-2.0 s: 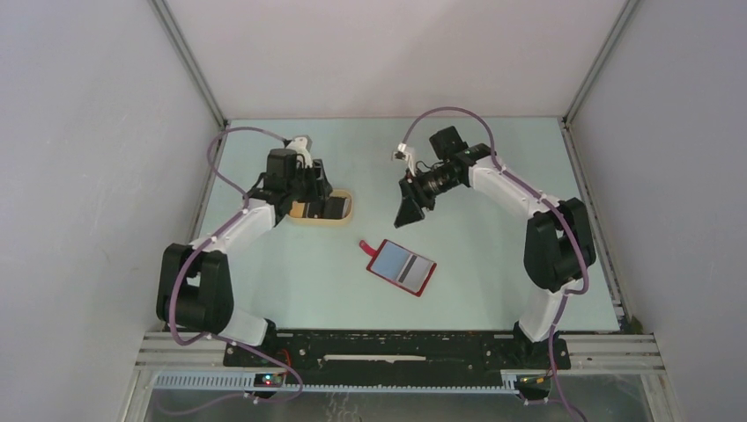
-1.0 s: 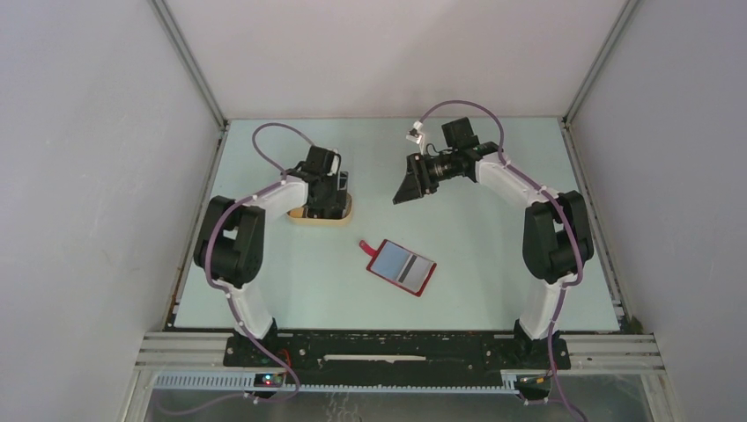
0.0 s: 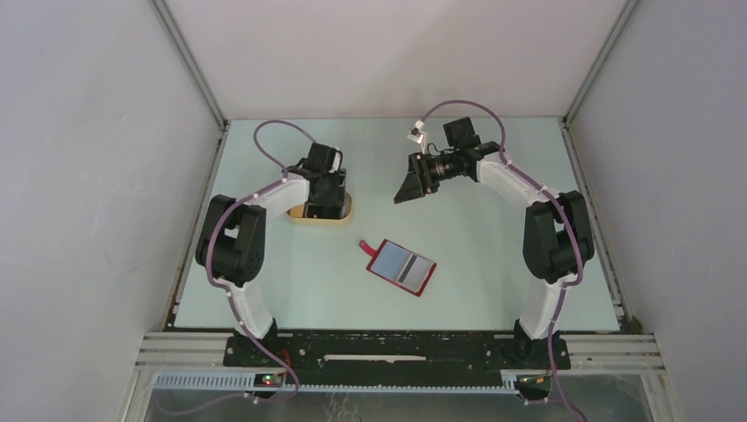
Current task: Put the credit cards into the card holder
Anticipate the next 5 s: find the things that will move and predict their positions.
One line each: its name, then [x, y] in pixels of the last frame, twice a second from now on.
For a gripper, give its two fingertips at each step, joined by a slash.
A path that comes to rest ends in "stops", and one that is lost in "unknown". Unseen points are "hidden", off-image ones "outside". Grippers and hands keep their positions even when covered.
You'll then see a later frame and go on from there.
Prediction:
grey credit card: [343, 207] [343, 207] [342, 207] [341, 206] [339, 204] [337, 199] [335, 194] stops
robot's left gripper: [324, 202]/[340, 203] [319, 202]/[333, 199] [325, 202]/[336, 197] [326, 195]/[334, 190] [330, 192]/[335, 187] stops
robot's right gripper: [396, 200]/[401, 197] [394, 201]/[399, 198] [346, 194]/[350, 191] [339, 195]/[343, 195] [335, 201]/[339, 200] stops

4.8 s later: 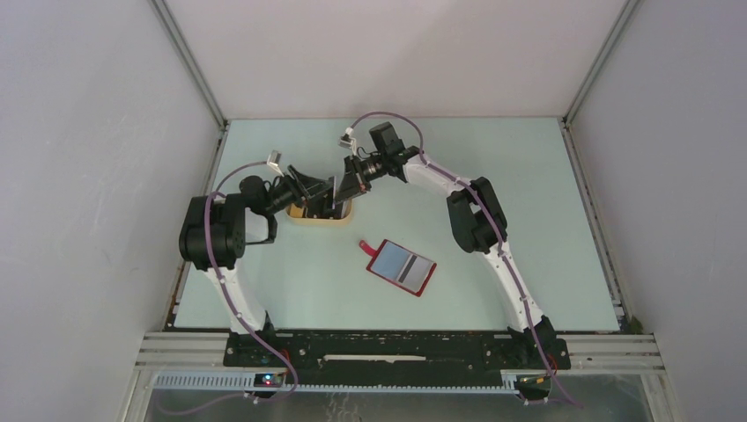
grey credit card: [334, 192] [333, 197] [331, 206] [333, 207] [334, 207] [338, 207] stops
robot's left gripper: [330, 189]/[333, 183] [330, 190]/[333, 185] [331, 202]/[334, 198] [331, 202]/[334, 199] [332, 200]/[335, 196] [334, 201]/[336, 199] [336, 207]/[338, 205] [335, 209]/[337, 207] stops

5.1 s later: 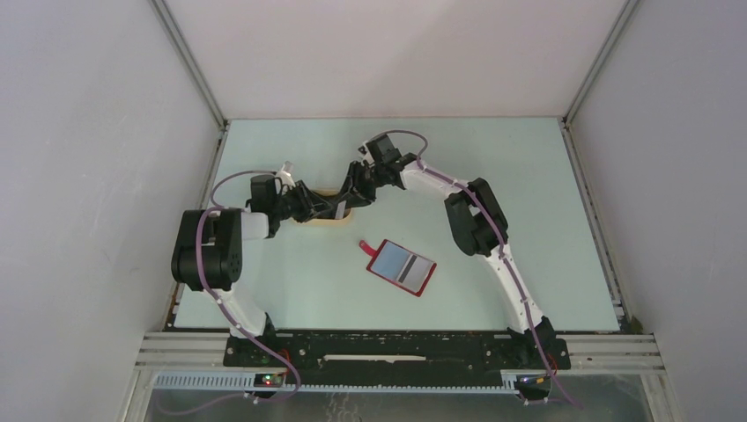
robot's left gripper: [329, 209]/[332, 207] [329, 209]/[332, 207] [329, 209]/[332, 207] [326, 208]/[332, 204] [325, 207]/[331, 203] [322, 210]/[332, 206] [297, 185]/[325, 185] [300, 208]/[325, 207] [320, 206]/[346, 208] [320, 206]/[348, 210] [321, 209]/[337, 211]
robot's right gripper: [336, 202]/[344, 207] [342, 204]/[346, 207] [347, 205]/[347, 205] [348, 204]/[348, 204] [350, 198]/[350, 198] [339, 196]/[342, 197] [343, 155]/[356, 143] [357, 178]/[368, 172] [353, 172]/[365, 170] [356, 172]/[368, 171] [356, 176]/[368, 175]

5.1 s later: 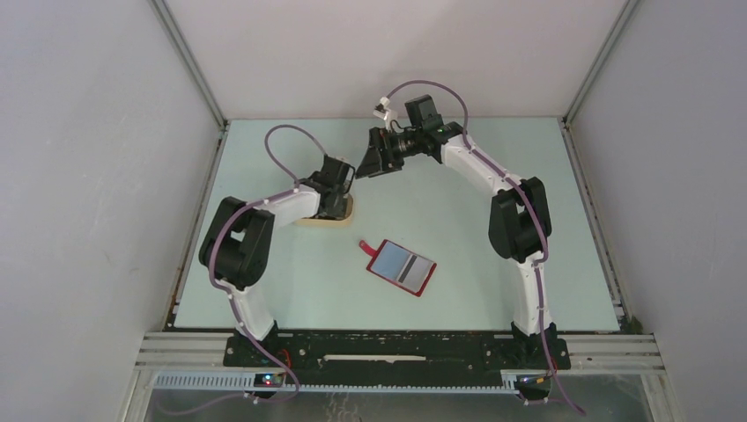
robot's left gripper: [321, 209]/[336, 211] [322, 208]/[329, 208] [323, 210]/[328, 209] [320, 212]/[325, 211] [310, 203]/[312, 202] [301, 211]/[312, 209] [311, 206]/[313, 206] [313, 206]/[313, 206] [316, 210]/[321, 209] [317, 207]/[317, 207] [314, 203]/[314, 203]
robot's right gripper: [356, 176]/[367, 175] [347, 182]/[358, 181] [331, 192]/[342, 196] [322, 188]/[336, 192] [323, 198]/[340, 203] [320, 201]/[339, 206] [320, 202]/[338, 208] [320, 197]/[338, 204] stops

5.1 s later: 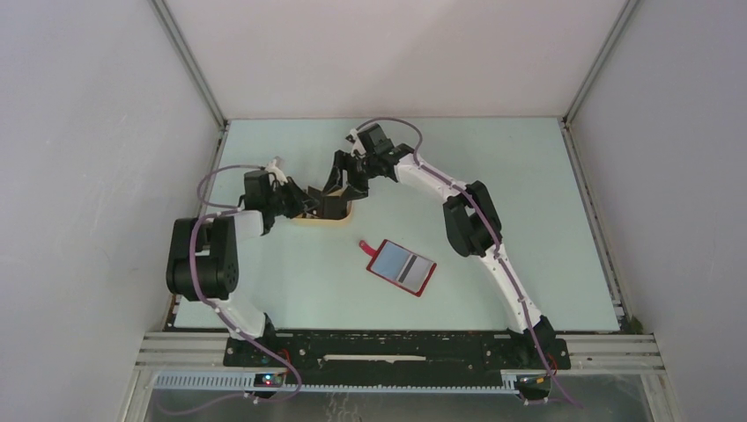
orange credit card: [317, 205] [317, 205] [317, 205] [317, 204] [317, 204] [318, 204] [318, 198] [334, 197] [371, 222] [381, 232] [392, 237]
robot's left gripper: [318, 203]/[318, 203] [323, 204]/[324, 203] [323, 200]/[324, 199] [323, 198]/[323, 198] [320, 198]/[320, 198] [318, 199]/[318, 199] [308, 193]/[308, 193] [329, 189]/[329, 189] [367, 220]/[367, 220] [373, 226]/[373, 226] [382, 233]/[382, 233]
robot's right gripper: [324, 194]/[340, 200] [324, 193]/[340, 199] [325, 194]/[340, 200] [325, 194]/[340, 200] [325, 194]/[340, 200] [325, 194]/[340, 200] [325, 189]/[337, 191] [390, 185]/[396, 173] [427, 237]/[427, 225] [432, 243]/[429, 231] [424, 233]/[425, 228]

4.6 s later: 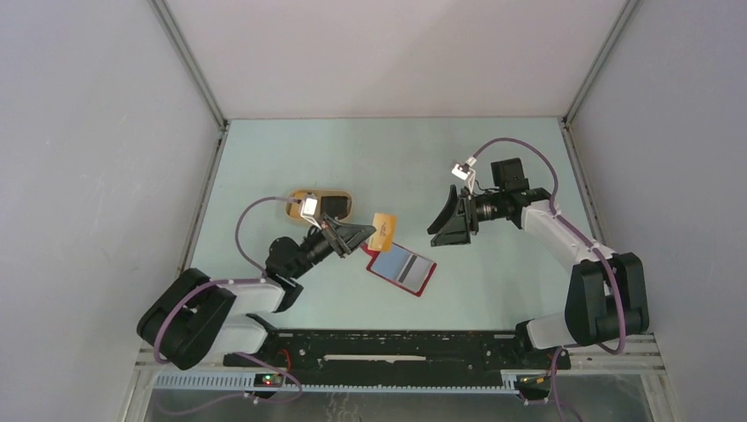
orange credit card: [383, 232] [395, 238] [404, 240] [407, 245] [414, 254] [421, 252] [426, 247] [432, 251] [437, 256] [441, 262] [438, 274]
red card holder: [402, 267] [402, 267] [402, 267] [402, 267] [402, 267] [402, 267] [407, 269] [420, 273] [427, 275] stops
robot's left gripper: [374, 227]/[374, 227] [387, 233]/[387, 233] [398, 233]/[398, 233] [391, 228]/[398, 234] [354, 226]/[373, 235] [368, 254]/[381, 257] [378, 259]/[380, 259] [398, 268]/[398, 268] [368, 241]/[391, 246] [397, 253]/[408, 257] [396, 258]/[403, 260]
robot's right gripper: [431, 241]/[428, 230] [420, 233]/[422, 229] [414, 228]/[414, 228] [416, 233]/[416, 233] [423, 242]/[423, 242] [432, 241]/[432, 241] [434, 242]/[434, 242] [444, 244]/[444, 244] [447, 245]/[447, 245] [450, 251]/[450, 251] [448, 264]/[448, 264]

